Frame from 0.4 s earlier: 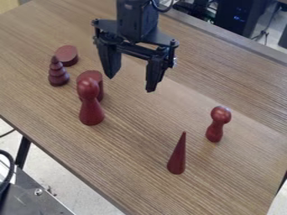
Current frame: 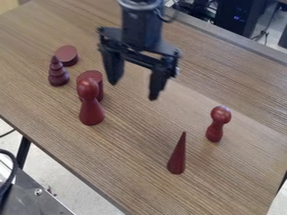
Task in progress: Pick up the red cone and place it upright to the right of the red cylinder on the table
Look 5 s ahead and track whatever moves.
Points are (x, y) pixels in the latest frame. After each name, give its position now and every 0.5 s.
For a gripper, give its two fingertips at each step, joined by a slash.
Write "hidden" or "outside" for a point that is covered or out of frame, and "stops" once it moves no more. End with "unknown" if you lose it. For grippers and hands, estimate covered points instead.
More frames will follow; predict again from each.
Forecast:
red cone: (178, 157) (178, 157) (178, 157) (178, 157) (178, 157) (183, 156) (187, 154) (180, 143) (169, 117) (165, 84) (158, 77)
black robot gripper: (113, 85)/(152, 100) (127, 94)/(167, 112) (140, 103)/(182, 124) (152, 121)/(195, 143) (163, 145)/(206, 167) (171, 157)/(213, 178) (170, 158)/(211, 175) (167, 149)/(188, 154) (160, 124)/(177, 127) (156, 89)/(172, 91) (150, 80)/(165, 81)

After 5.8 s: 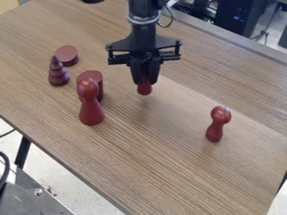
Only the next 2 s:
red cone: (144, 81) (141, 85) (138, 82) stops
black robot gripper: (138, 84)/(152, 84) (134, 91)/(150, 91) (130, 95)/(156, 93) (118, 69)/(157, 65) (115, 46)/(157, 46)

